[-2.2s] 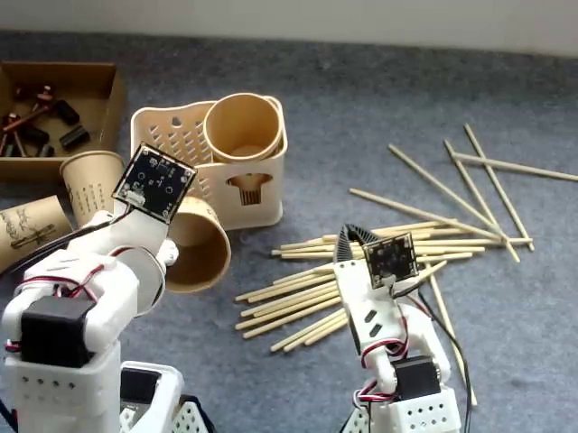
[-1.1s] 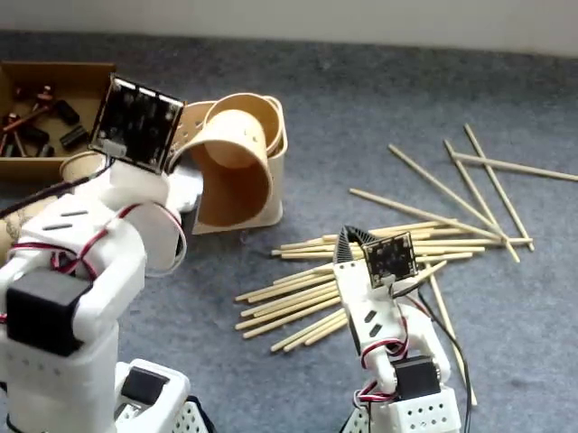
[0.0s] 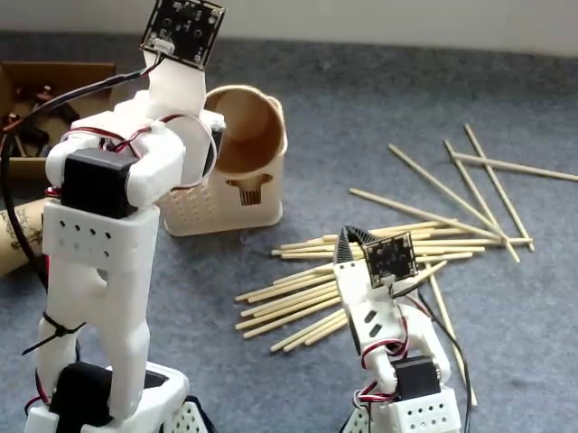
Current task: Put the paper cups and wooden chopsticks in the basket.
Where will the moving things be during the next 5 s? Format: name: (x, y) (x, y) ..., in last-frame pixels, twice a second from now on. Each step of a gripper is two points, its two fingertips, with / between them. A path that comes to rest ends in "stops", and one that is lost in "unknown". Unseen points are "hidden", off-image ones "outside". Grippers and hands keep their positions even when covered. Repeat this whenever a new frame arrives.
left gripper: (201, 124)/(208, 127) (195, 126)/(247, 132) (183, 113)/(247, 114) (183, 100)/(247, 95) (169, 81)/(231, 70) (169, 101)/(222, 96) (182, 140)/(226, 148) (108, 129)/(159, 124) (57, 167)/(99, 163) (16, 219)/(44, 219) (2, 244)/(31, 249)

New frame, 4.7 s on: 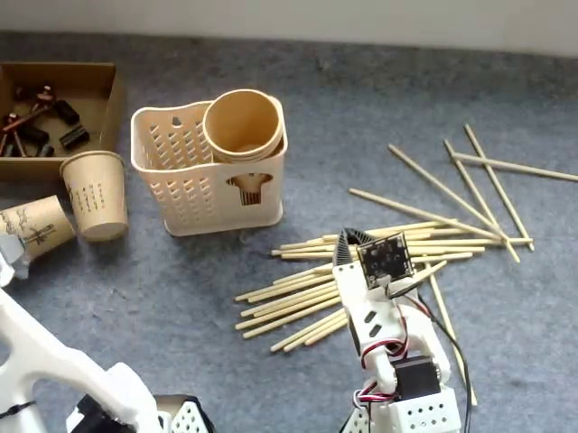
paper cup with bamboo print: (28, 233) (28, 233) (28, 233) (28, 233) (26, 228) (38, 224) (47, 221) (49, 218) (28, 225) (25, 229) (43, 188)
paper cup with printed text: (96, 195) (96, 195) (96, 195) (96, 195) (96, 195) (101, 193) (111, 187) stops
left gripper: (0, 239)/(22, 242) (3, 247)/(37, 253) (16, 253)/(54, 260) (13, 253)/(47, 262) (2, 248)/(34, 262) (22, 246)/(63, 258) (40, 240)/(82, 246) (46, 232)/(84, 236) (42, 231)/(60, 235) (44, 231)/(54, 235) (65, 196)/(74, 201)

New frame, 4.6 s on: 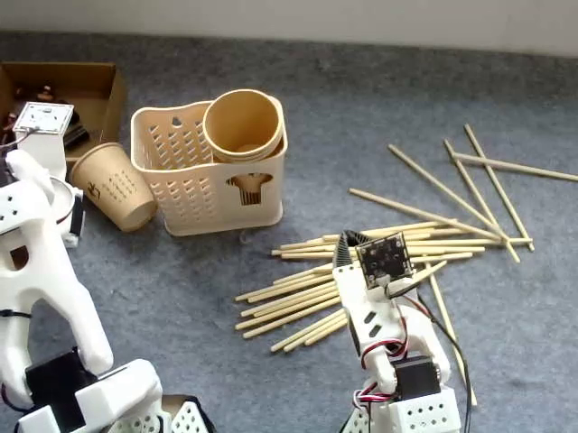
paper cup with bamboo print: (25, 229) (48, 178) (70, 126) (133, 122) (195, 118) (211, 118) (220, 114) (222, 114) hidden (242, 133) (242, 133)
left gripper: (45, 231)/(54, 235) (70, 188)/(79, 192) (95, 144)/(105, 150) (152, 144)/(162, 151) (210, 144)/(219, 151) (224, 144)/(233, 152) (219, 138)/(257, 165) (219, 110)/(275, 133) (228, 97)/(283, 112) (235, 117)/(283, 131) (203, 120)/(254, 129)

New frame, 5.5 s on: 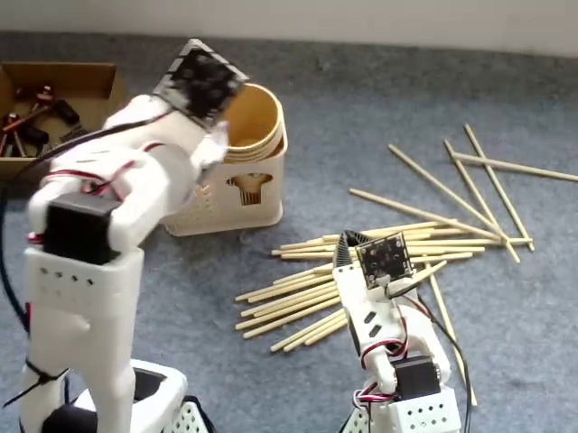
paper cup with printed text: hidden (114, 186) (115, 186) (114, 186) (115, 186) (115, 186) (115, 194) (113, 209) (111, 223) (127, 240) (147, 253)
left gripper: (172, 122)/(225, 128) (14, 176)/(70, 171) (23, 185)/(79, 178) (56, 170)/(106, 163) (79, 182)/(128, 194) (72, 171)/(118, 178) (55, 162)/(95, 155) (48, 188)/(84, 180) (49, 213)/(81, 210) (87, 245)/(116, 242) (143, 267)/(170, 253)

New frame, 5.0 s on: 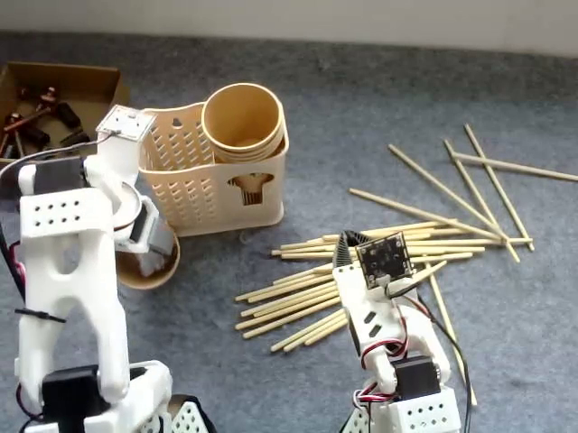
paper cup with printed text: (147, 253) (139, 231) (139, 230) (134, 233) (115, 228) (87, 206) (83, 162) (156, 105) (249, 114) (242, 131) (255, 106)
left gripper: (143, 267)/(170, 253) (128, 250)/(152, 229) (77, 245)/(115, 235) (88, 253)/(112, 248) (77, 239)/(86, 237) (49, 209)/(57, 207) (41, 170)/(49, 169) (101, 126)/(109, 128) (194, 122)/(202, 125) (191, 138)/(200, 142) (177, 124)/(239, 130)

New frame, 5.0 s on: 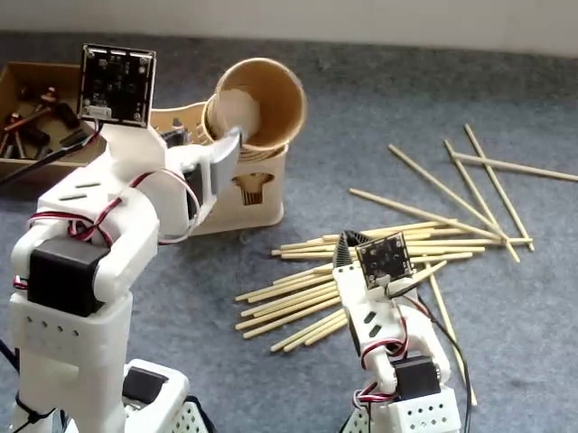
paper cup with printed text: (255, 106) (244, 105) (232, 104) (230, 108) (242, 126) stops
left gripper: (177, 124)/(239, 130) (167, 112)/(226, 114) (158, 101)/(213, 97) (158, 97)/(213, 92) (164, 111)/(219, 105) (163, 122)/(219, 118) (139, 140)/(187, 138) (137, 197)/(164, 196) (158, 240)/(178, 237) (170, 272)/(182, 272) (158, 291)/(166, 292)
right gripper: (342, 232)/(348, 231) (342, 232)/(348, 231) (342, 232)/(348, 231) (342, 232)/(348, 231) (342, 232)/(348, 231) (342, 232)/(348, 231) (342, 232)/(348, 231) (342, 232)/(348, 231) (342, 232)/(348, 231) (342, 232)/(348, 231) (356, 237)/(362, 236)

